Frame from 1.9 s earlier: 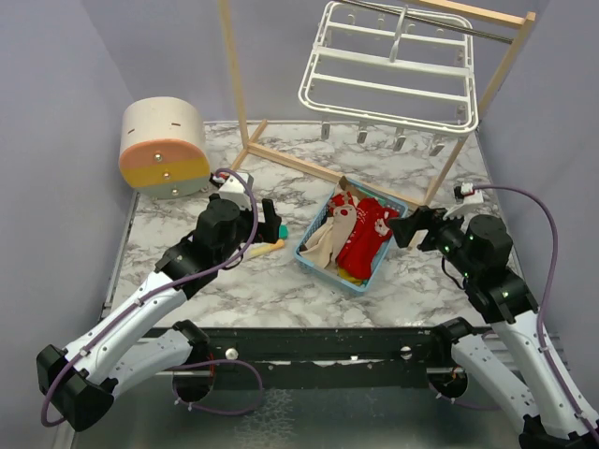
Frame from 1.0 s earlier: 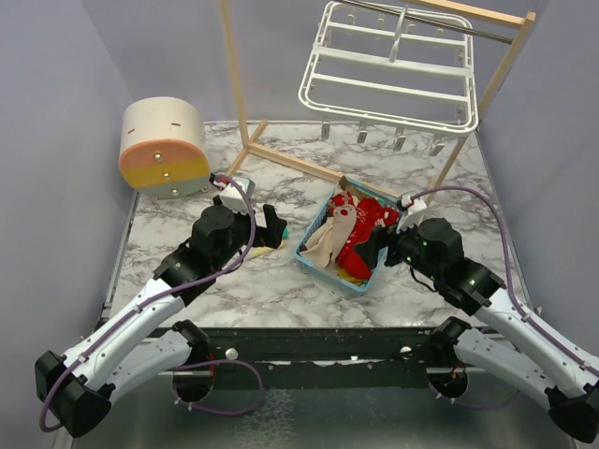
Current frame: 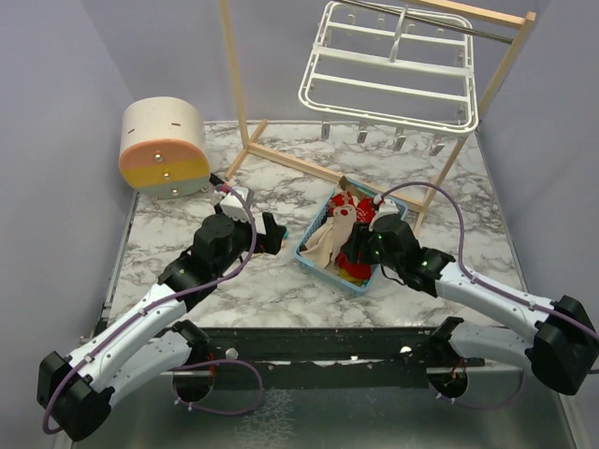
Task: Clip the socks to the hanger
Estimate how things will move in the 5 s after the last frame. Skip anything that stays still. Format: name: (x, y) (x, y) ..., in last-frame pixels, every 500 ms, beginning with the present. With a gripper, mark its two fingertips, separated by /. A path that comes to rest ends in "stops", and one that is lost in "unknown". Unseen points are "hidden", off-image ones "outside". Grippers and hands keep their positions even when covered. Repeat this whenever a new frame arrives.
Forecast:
beige reindeer sock with red cuff: (342, 224) (342, 224) (342, 224) (342, 225) (344, 227) (346, 231) (349, 238) (351, 243) (350, 243) (355, 238) (353, 230)
robot's left gripper: (254, 220)/(285, 227) (255, 220)/(285, 227) (254, 220)/(284, 226) (255, 220)/(285, 227) (254, 220)/(284, 226) (254, 219)/(284, 226) (254, 219)/(284, 226) (253, 220)/(283, 226) (253, 219)/(283, 226) (253, 219)/(283, 226) (275, 212)/(298, 219)
robot's right gripper: (343, 247)/(358, 246) (340, 242)/(353, 243) (345, 239)/(357, 241) (328, 236)/(342, 237) (341, 243)/(342, 243) (358, 235)/(358, 235) (349, 247)/(370, 244) (340, 231)/(363, 226) (348, 229)/(365, 229) (351, 230)/(351, 230) (353, 224)/(353, 224)

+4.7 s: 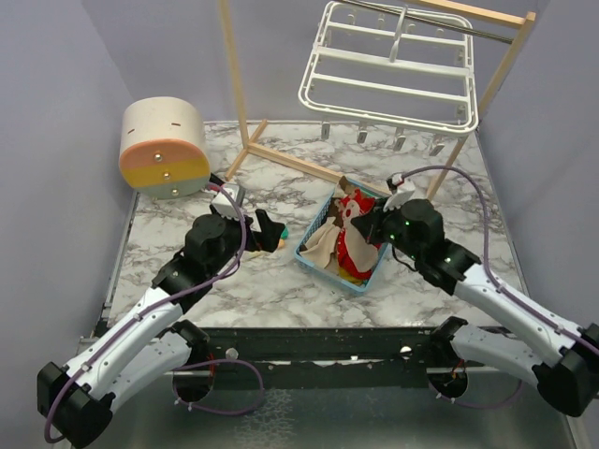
beige reindeer sock with red cuff: (357, 231) (350, 229) (344, 226) (340, 224) (341, 225) (337, 235) (328, 257) (324, 269) (326, 267) (329, 266) (335, 266)
robot's left gripper: (255, 218)/(284, 224) (294, 213)/(311, 221) (307, 207)/(314, 221) (313, 207)/(320, 218) (325, 200)/(329, 209) (330, 206)/(330, 207) (320, 236)/(320, 236) (320, 243)/(320, 243) (324, 244)/(324, 244) (328, 246)/(328, 246) (324, 235)/(324, 258)
robot's right gripper: (353, 220)/(353, 220) (352, 230)/(352, 230) (349, 230)/(349, 230) (351, 225)/(351, 225) (350, 227)/(350, 227) (351, 232)/(352, 230) (363, 246)/(372, 222) (348, 258)/(352, 233) (343, 254)/(346, 233) (339, 240)/(339, 237) (355, 240)/(355, 240)

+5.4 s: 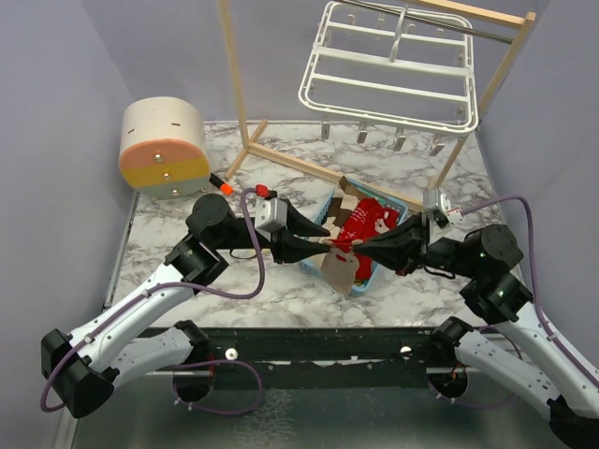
beige reindeer sock with red cuff: (341, 266) (341, 266) (340, 268) (341, 266) (342, 264) (344, 261) (345, 257) (346, 252) (350, 242) (354, 238) (355, 236)
robot's left gripper: (331, 235)/(331, 248) (335, 241)/(335, 247) (339, 247)/(339, 247) (336, 246)/(336, 246) (338, 246)/(338, 246) (348, 243)/(348, 243) (350, 239)/(350, 239) (348, 234)/(348, 234) (352, 223)/(352, 223) (356, 218)/(356, 218) (358, 216)/(358, 216)
robot's right gripper: (355, 244)/(355, 244) (356, 243)/(356, 243) (356, 243)/(356, 243) (360, 252)/(362, 242) (357, 247)/(359, 238) (354, 245)/(354, 244) (365, 243)/(370, 228) (419, 206)/(437, 194) (430, 166)/(452, 167) (444, 150)/(466, 153) (427, 157)/(446, 158)

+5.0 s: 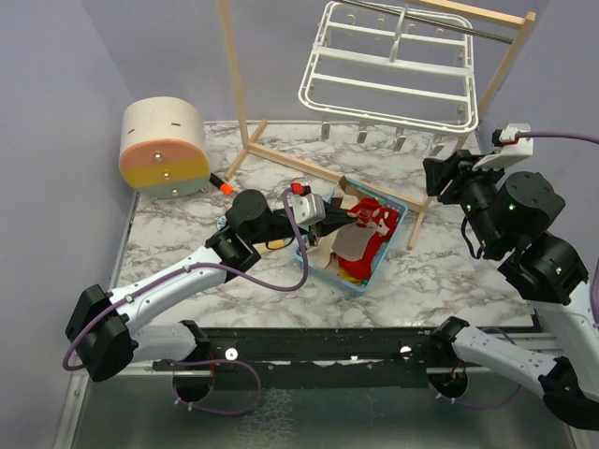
beige reindeer sock with red cuff: (355, 236) (355, 236) (354, 237) (353, 238) (353, 239) (352, 240) (349, 243) (347, 246) stops
robot's left gripper: (358, 216)/(358, 216) (358, 216)/(358, 216) (357, 218)/(357, 218) (355, 220)/(355, 220) (354, 220)/(354, 220) (354, 222)/(354, 222) (349, 226)/(349, 226) (346, 230)/(346, 230) stops
robot's right gripper: (427, 158)/(445, 158) (415, 156)/(434, 155) (433, 156)/(448, 157) (426, 152)/(439, 153) (410, 148)/(421, 148) (435, 163)/(456, 161) (417, 203)/(439, 195) (407, 196)/(430, 191) (413, 170)/(450, 164) (393, 196)/(429, 189) (396, 201)/(428, 201)

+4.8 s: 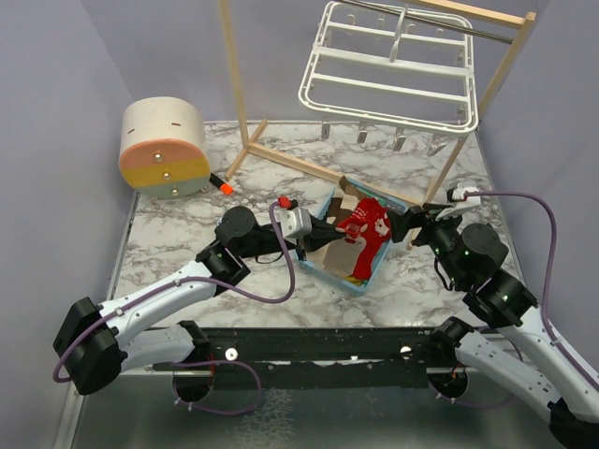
beige reindeer sock with red cuff: (345, 250) (345, 251) (347, 252) (351, 247) (355, 243) (358, 239) stops
robot's left gripper: (347, 232)/(347, 232) (346, 232)/(346, 232) (349, 232)/(349, 232) (353, 227)/(353, 227) (357, 225)/(357, 225) (362, 220)/(362, 220) stops
robot's right gripper: (389, 208)/(422, 203) (416, 193)/(444, 198) (438, 170)/(469, 166) (429, 146)/(455, 144) (432, 136)/(445, 134) (432, 135)/(438, 134) (418, 141)/(438, 131) (435, 146)/(465, 139) (442, 154)/(454, 153) (445, 146)/(449, 146) (434, 146)/(438, 146)

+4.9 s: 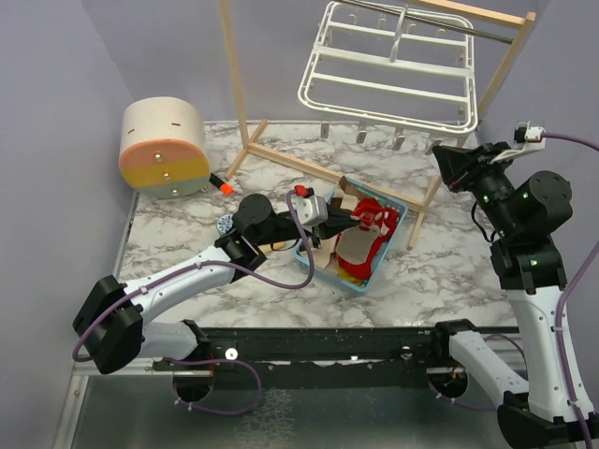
beige reindeer sock with red cuff: (358, 238) (358, 238) (358, 238) (357, 239) (357, 239) (357, 240) (357, 241) (363, 235) (373, 226) (370, 228) (357, 230)
robot's left gripper: (361, 219)/(361, 219) (361, 219)/(361, 219) (361, 219)/(361, 219) (358, 222)/(358, 222) (358, 222)/(358, 222) (358, 222)/(358, 222) (359, 223)/(359, 223) (366, 216)/(366, 216) (376, 206)/(376, 206) (373, 209)/(373, 209) (353, 215)/(353, 215)
robot's right gripper: (437, 146)/(440, 146) (432, 145)/(436, 144) (425, 151)/(451, 146) (412, 163)/(438, 153) (412, 153)/(438, 142) (416, 139)/(434, 130) (421, 136)/(426, 134) (420, 137)/(425, 135) (418, 146)/(429, 141) (439, 161)/(467, 158) (462, 187)/(490, 197)

